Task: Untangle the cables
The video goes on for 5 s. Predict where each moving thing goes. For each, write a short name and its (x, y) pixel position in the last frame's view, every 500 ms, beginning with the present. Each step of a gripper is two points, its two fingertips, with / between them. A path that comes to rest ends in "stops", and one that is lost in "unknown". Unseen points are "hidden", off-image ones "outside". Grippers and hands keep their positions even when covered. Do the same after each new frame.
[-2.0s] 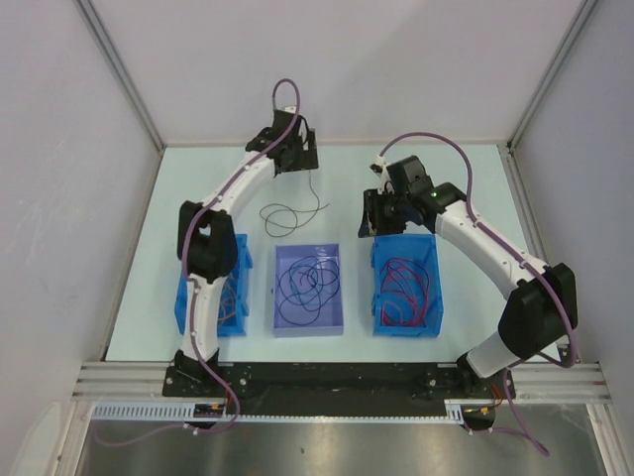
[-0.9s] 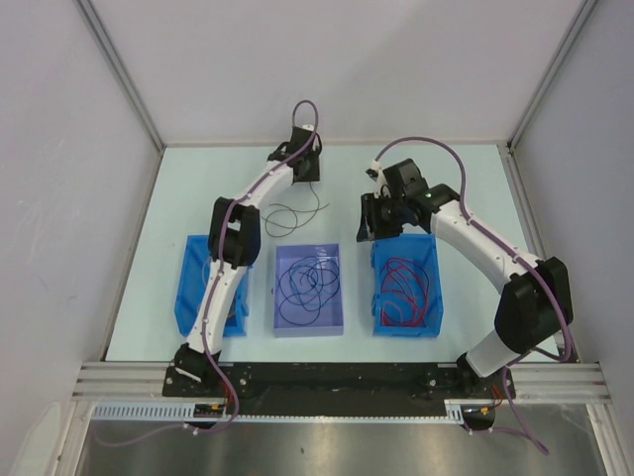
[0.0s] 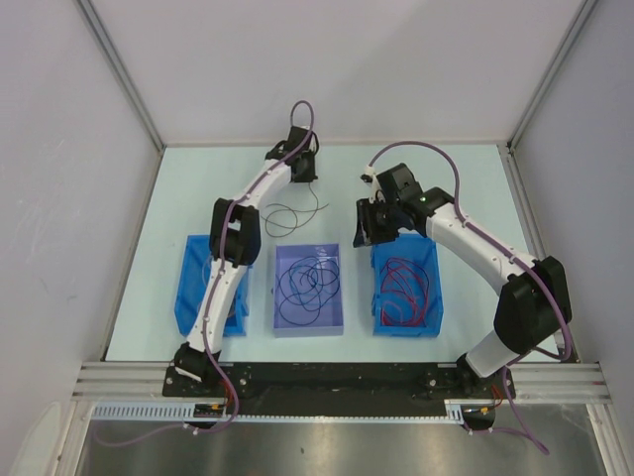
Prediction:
thin dark brown cable: (293, 211) (292, 202) (305, 144) (295, 163) (297, 184) (313, 187) (316, 178) (312, 177) (313, 164) (300, 190) (296, 235)
robot's left gripper: (310, 180)/(310, 180) (304, 171)/(304, 171) (291, 75)/(291, 75) (295, 97)/(295, 97) (299, 103)/(299, 103) (302, 106)/(302, 106) (304, 106)/(304, 106) (291, 111)/(317, 105) (246, 156)/(279, 148) (216, 197)/(252, 191) (211, 204)/(246, 197)
robot's right gripper: (355, 244)/(365, 243) (350, 240)/(360, 239) (337, 223)/(345, 223) (320, 197)/(331, 195) (302, 178)/(313, 175) (305, 163)/(318, 160) (302, 168)/(313, 165) (305, 167)/(305, 167) (310, 131)/(310, 131) (298, 145)/(298, 145) (295, 209)/(295, 209)

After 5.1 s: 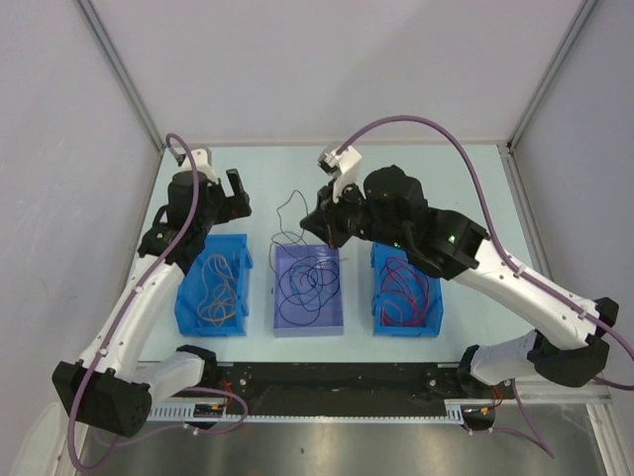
thin dark brown cable: (296, 244) (308, 266) (307, 275) (309, 282) (310, 288) stops
robot's left gripper: (210, 203)/(246, 196) (209, 205)/(245, 197) (209, 205)/(245, 197) (209, 204)/(245, 197) (209, 204)/(245, 197) (209, 204)/(245, 197) (209, 204)/(245, 197) (209, 204)/(244, 197) (209, 205)/(244, 197) (208, 208)/(244, 201) (204, 225)/(240, 217)
robot's right gripper: (302, 221)/(302, 221) (310, 249)/(310, 249) (306, 263)/(306, 263) (312, 295)/(312, 295) (322, 311)/(323, 310) (318, 276)/(326, 272) (290, 290)/(292, 288) (295, 296)/(295, 296) (295, 292)/(302, 289) (272, 239)/(298, 223) (307, 225)/(339, 214)

